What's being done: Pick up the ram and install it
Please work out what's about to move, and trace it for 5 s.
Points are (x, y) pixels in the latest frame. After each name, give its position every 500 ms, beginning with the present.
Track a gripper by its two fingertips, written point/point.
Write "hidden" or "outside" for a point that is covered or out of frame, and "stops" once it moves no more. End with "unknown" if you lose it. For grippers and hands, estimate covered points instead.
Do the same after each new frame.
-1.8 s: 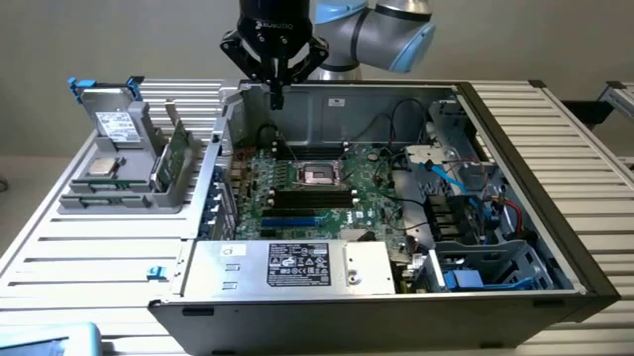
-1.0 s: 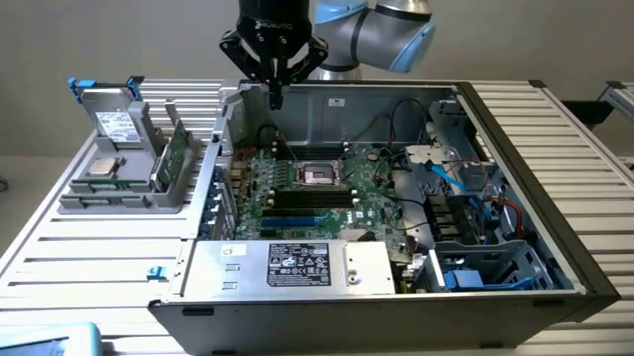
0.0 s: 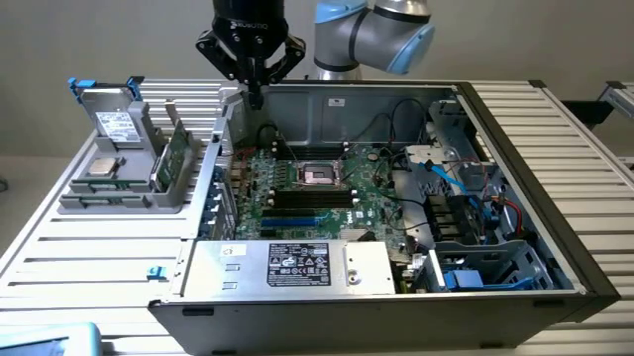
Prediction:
gripper: (256, 105)/(255, 105) (240, 105)/(239, 105) (225, 105)/(224, 105) (209, 105)/(208, 105) (200, 106)/(200, 106) (187, 108)/(186, 108) (173, 112)/(172, 112) (157, 114)/(157, 114) (143, 114)/(142, 114) (128, 114)/(128, 114) (116, 112)/(115, 112)

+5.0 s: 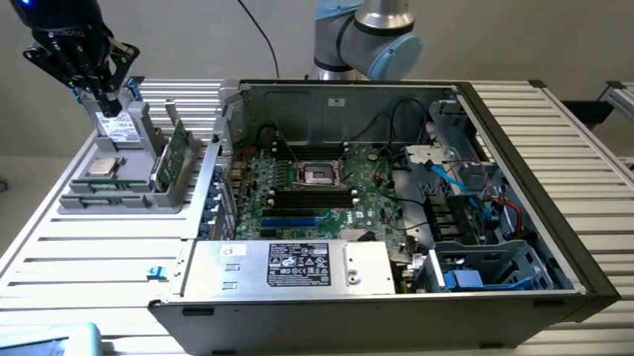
gripper: (116, 112)/(115, 112) (106, 111)/(105, 110) (96, 109)/(95, 109) (87, 107)/(86, 107) (77, 105)/(76, 105) (67, 103)/(66, 103) stops

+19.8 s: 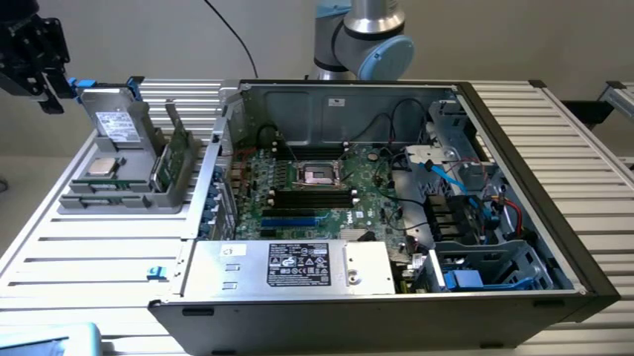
gripper: (67, 98)/(55, 111) (69, 101)/(58, 114) (71, 105)/(60, 118) (73, 107)/(62, 121) (75, 112)/(64, 125) (78, 120)/(67, 134) (83, 127)/(73, 141) (87, 133)/(77, 147) (91, 138)/(81, 152) (93, 142)/(84, 156) (95, 146)/(85, 160)

